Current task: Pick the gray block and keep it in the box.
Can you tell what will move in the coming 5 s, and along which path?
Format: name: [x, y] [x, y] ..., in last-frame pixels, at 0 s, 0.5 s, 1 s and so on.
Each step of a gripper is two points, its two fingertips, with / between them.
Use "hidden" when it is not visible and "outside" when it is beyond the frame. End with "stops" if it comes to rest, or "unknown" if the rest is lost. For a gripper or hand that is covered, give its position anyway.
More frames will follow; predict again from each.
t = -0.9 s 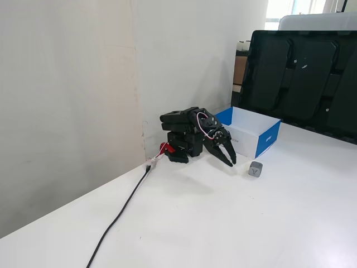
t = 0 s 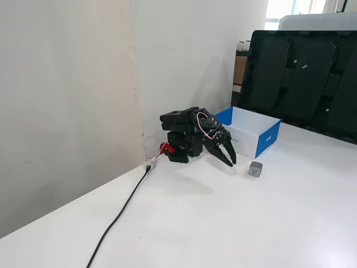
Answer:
gray block: [255, 169] [255, 169] [255, 169] [255, 169] [255, 169] [253, 168] [256, 158] [254, 121] [248, 93] hidden hidden
black robot gripper: [232, 166]/[235, 164] [238, 144]/[240, 142] [243, 130]/[247, 126] [246, 142]/[262, 138] [248, 154]/[272, 150] [247, 165]/[264, 165] [250, 161]/[264, 164] [249, 126]/[261, 121] [244, 105]/[251, 96] [241, 118]/[245, 113] [235, 138]/[237, 135]

